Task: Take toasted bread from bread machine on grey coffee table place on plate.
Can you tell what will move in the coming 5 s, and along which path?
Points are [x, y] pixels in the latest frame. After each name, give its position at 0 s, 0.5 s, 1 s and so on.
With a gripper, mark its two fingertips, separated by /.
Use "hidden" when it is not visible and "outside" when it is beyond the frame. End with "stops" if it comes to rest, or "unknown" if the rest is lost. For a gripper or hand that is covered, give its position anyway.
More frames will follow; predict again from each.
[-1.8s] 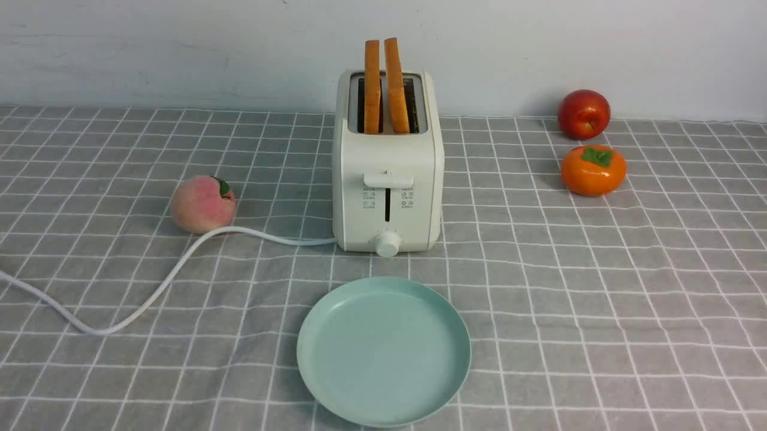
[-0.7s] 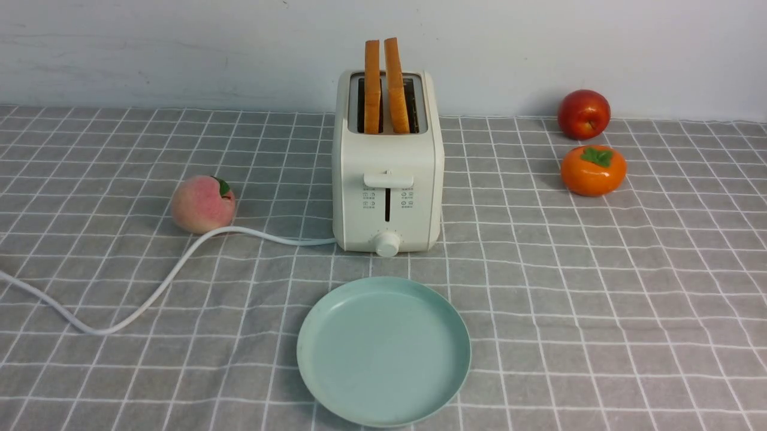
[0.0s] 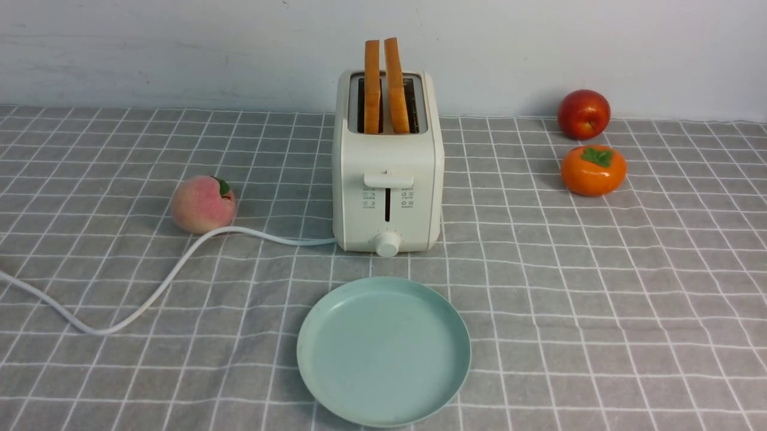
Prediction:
toast slice: [373, 91] [373, 91] [373, 91] [373, 91] [373, 91] [373, 91] [368, 90] [368, 86] hidden [382, 354] [383, 323]
robot's left gripper: outside outside/[32, 426] outside [95, 277]/[95, 277] [250, 101]/[250, 101] [352, 87]/[370, 88] [360, 108]/[403, 115] [366, 101]/[370, 102] outside [340, 322]/[345, 320] [350, 305]/[353, 303]

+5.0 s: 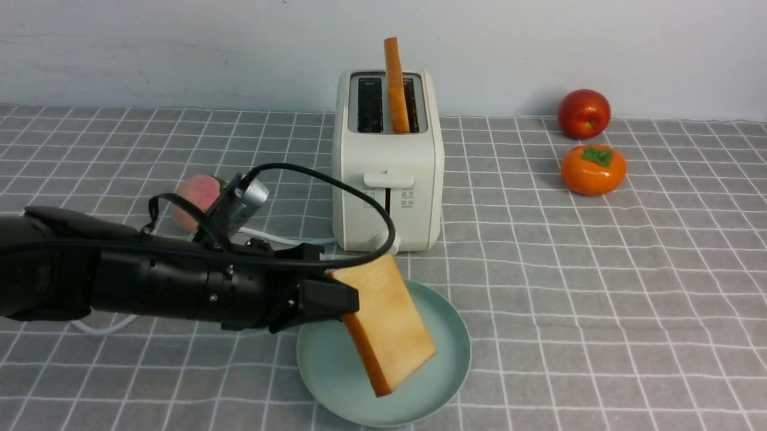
toast slice: [383, 323] [377, 342] [378, 352] stops
toast slice: [397, 90] [397, 90] [397, 90] [397, 90] [400, 84] [473, 25] [439, 215] [402, 329] [402, 338] stops
robot's left gripper: [350, 305]/[353, 303] [321, 345]/[351, 330] [233, 312]/[233, 312] [128, 334]/[128, 334] [104, 397]/[104, 397] [100, 410]/[100, 410] [95, 406]/[95, 406] [95, 413]/[95, 413] [96, 417]/[96, 417] [95, 417]/[95, 417] [95, 410]/[95, 410]
robot's right gripper: outside outside [690, 179]/[701, 180] [458, 86]/[505, 80] [373, 89]/[416, 81] outside [437, 212]/[447, 213] [390, 307]/[406, 310] [458, 269]/[506, 257] outside outside

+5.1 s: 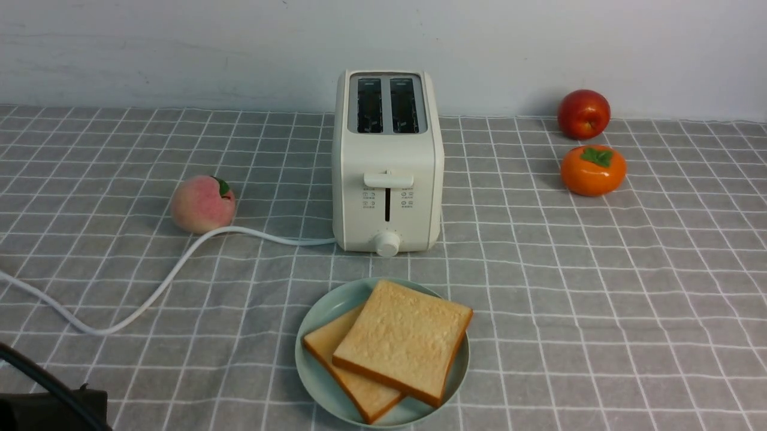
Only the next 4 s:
robot's left gripper: [95, 407]/[95, 407] [95, 407]/[95, 407] [62, 374]/[63, 374] outside outside stops

